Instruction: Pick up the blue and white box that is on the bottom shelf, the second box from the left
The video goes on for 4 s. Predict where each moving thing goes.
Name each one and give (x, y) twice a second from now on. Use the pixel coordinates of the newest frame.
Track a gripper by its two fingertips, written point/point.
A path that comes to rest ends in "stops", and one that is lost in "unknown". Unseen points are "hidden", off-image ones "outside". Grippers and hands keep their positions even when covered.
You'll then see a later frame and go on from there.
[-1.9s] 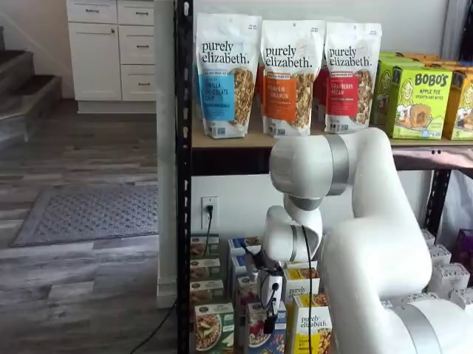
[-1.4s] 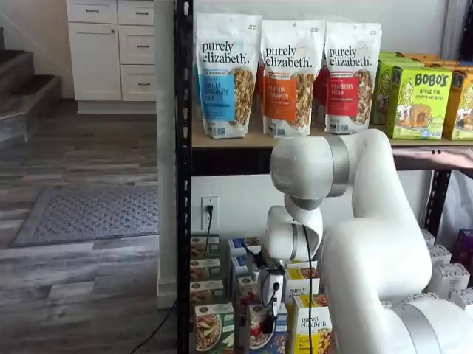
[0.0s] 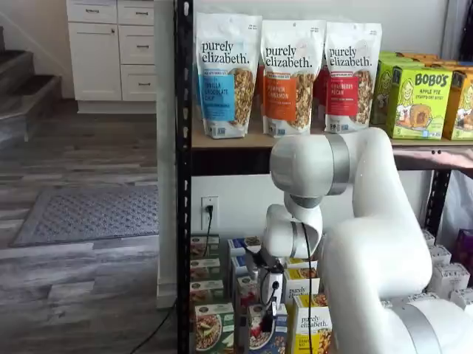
blue and white oatmeal box: (265, 336) (266, 337) (267, 341) (269, 345) (270, 347) (270, 341) (272, 332) (276, 325) (282, 315)
robot gripper: (266, 333)/(265, 326) (267, 333)/(266, 327) (267, 337)/(267, 330) (269, 342)/(269, 335) (270, 343)/(270, 336) (271, 337)/(270, 330) (272, 326)/(271, 319) (277, 315)/(276, 308) (284, 300)/(282, 294)

